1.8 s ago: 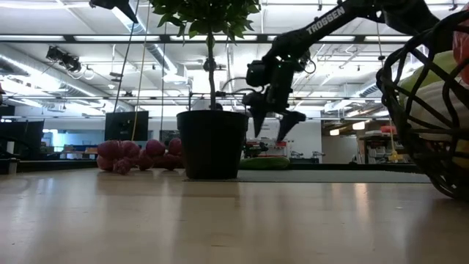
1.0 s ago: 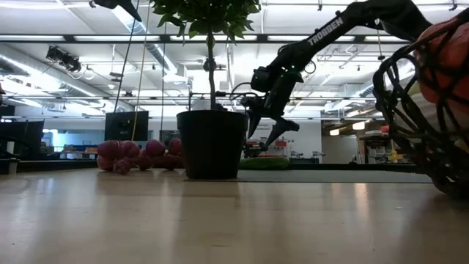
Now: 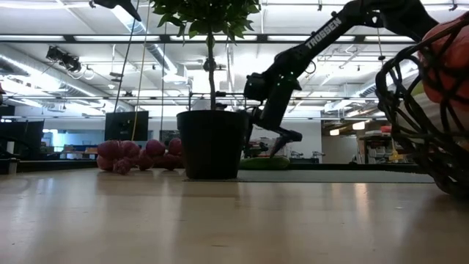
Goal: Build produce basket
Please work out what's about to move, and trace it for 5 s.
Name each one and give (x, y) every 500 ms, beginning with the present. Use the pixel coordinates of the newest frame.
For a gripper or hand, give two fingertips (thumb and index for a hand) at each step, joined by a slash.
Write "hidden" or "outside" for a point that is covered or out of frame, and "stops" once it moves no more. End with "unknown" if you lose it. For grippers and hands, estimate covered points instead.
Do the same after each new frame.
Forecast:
green cucumber: (262, 164) (262, 164) (260, 161) (250, 151) (240, 140) (251, 127) (283, 103) (278, 62) (287, 33) (336, 19) (406, 9)
robot's left gripper: (140, 21)/(159, 5) (135, 18)/(155, 1) (135, 18)/(154, 1) (135, 18)/(154, 1) (137, 19)/(156, 2) (148, 17)/outside (155, 24)/(172, 9) (184, 37)/(198, 20) (182, 47)/(194, 33) (181, 48)/(192, 35) (178, 50)/(189, 36)
robot's right gripper: (246, 151)/(269, 160) (248, 152)/(268, 162) (257, 160)/(273, 168) (251, 159)/(260, 165) (228, 128)/(237, 136) (255, 123)/(264, 126) (277, 102)/(286, 109) (271, 60)/(283, 70) (279, 27)/(299, 37) (296, 38)/(316, 42) (368, 26)/(393, 27)

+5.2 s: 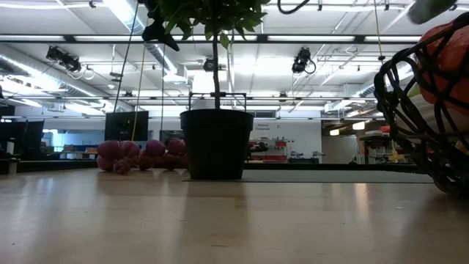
robot's left gripper: (178, 50)/(189, 36) (177, 50)/(188, 36) (172, 46)/(180, 29) (175, 43)/(184, 26) (177, 45)/(187, 28) (143, 4)/outside outside outside outside outside outside
robot's right gripper: outside outside outside outside outside outside/(426, 18) outside/(455, 14) outside outside outside outside

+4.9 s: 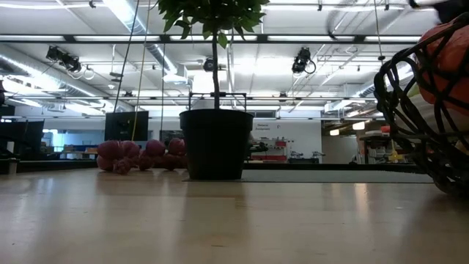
green cucumber: hidden (402, 65) (396, 71) (392, 76) (392, 76) (392, 76) (396, 72) (403, 67) (410, 62) (417, 67) (424, 71)
black wire produce basket: (435, 110) (412, 116) (399, 122) (399, 122) (399, 122) (399, 122) (393, 121) (383, 119) (372, 117) (380, 115) (387, 112)
robot's right gripper: outside (454, 103)/(467, 115) (427, 96)/(450, 107) outside outside outside outside outside outside outside outside

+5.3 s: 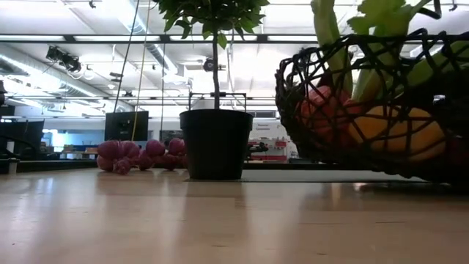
green cucumber: (429, 73) (421, 81) (418, 84) stops
string of red onions: (142, 156) (142, 156) (142, 156) (142, 156) (142, 156) (142, 156) (142, 156) (142, 156) (140, 156) (138, 156) (139, 139)
black wire produce basket: (392, 110) (386, 122) (384, 126) stops
robot's left gripper: (157, 2)/outside (155, 3)/outside (154, 4)/outside (131, 27)/(144, 15) (126, 50)/(141, 44) (138, 80)/(149, 72) (126, 121)/(135, 117) (150, 133)/(158, 130) (154, 149)/(161, 145) (152, 164)/(159, 161) (141, 152)/(145, 150)
robot's right gripper: outside outside outside outside outside (468, 3)/outside (459, 2)/outside (454, 3)/outside outside outside (445, 5)/outside

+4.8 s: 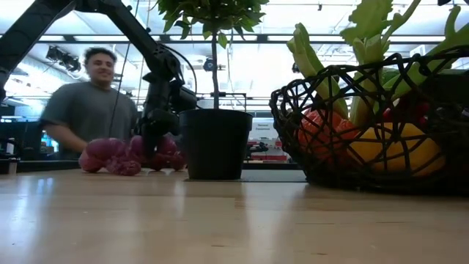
string of red onions: (133, 155) (148, 115) (163, 75) hidden hidden hidden hidden hidden hidden (309, 123) (316, 138)
robot's left gripper: (142, 159)/(148, 157) (139, 131)/(145, 130) (149, 79)/(156, 77) (164, 9)/(171, 2) outside outside outside outside outside outside outside
robot's right gripper: (448, 2)/outside (438, 6)/outside (362, 6)/(398, 40) (342, 1)/(374, 35) (349, 2)/(381, 35) outside/(464, 19) outside outside outside outside outside

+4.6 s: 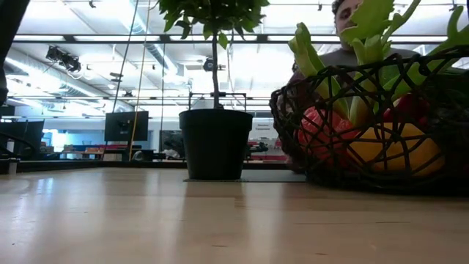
string of red onions: (309, 123) (317, 141) (322, 152) (322, 152) (322, 152) (321, 152) (318, 152) (318, 151) (319, 127) (320, 70) (332, 36)
human hand on the left: outside outside (270, 112)/(275, 118) (261, 71)/(267, 72) (248, 74)/(260, 69) (252, 96)/(263, 95) (262, 125)/(268, 130) (275, 94)/(281, 97) (285, 71)/(291, 70) (287, 64)/(293, 61) outside
robot's right gripper: outside outside (359, 31)/(385, 53) (327, 45)/(344, 63) (314, 62)/(330, 79) (316, 75)/(328, 93) (316, 95)/(327, 107) (313, 103)/(324, 111) (335, 107)/(339, 110) (329, 47)/(335, 56) outside

